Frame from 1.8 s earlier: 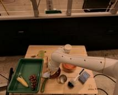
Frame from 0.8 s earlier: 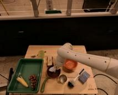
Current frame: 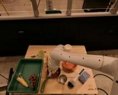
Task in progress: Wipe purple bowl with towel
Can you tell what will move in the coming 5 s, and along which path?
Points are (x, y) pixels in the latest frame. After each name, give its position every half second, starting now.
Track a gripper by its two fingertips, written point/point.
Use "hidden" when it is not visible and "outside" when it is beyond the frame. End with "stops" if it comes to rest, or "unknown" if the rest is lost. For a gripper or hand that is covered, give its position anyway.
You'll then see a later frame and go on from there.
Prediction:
small light blue towel: (50, 75) (55, 74) (53, 74) (51, 74) (53, 75) (56, 72) (53, 70) (51, 72) (52, 74) (53, 72) (53, 71)
robot's right gripper: (51, 73)/(50, 73) (57, 74)/(56, 73) (57, 67)/(56, 67) (51, 69)/(50, 69) (54, 74)/(53, 74) (59, 71)/(58, 70) (55, 68)/(54, 68) (50, 71)/(49, 71) (54, 74)/(53, 73) (55, 70)/(54, 70) (55, 70)/(54, 70)

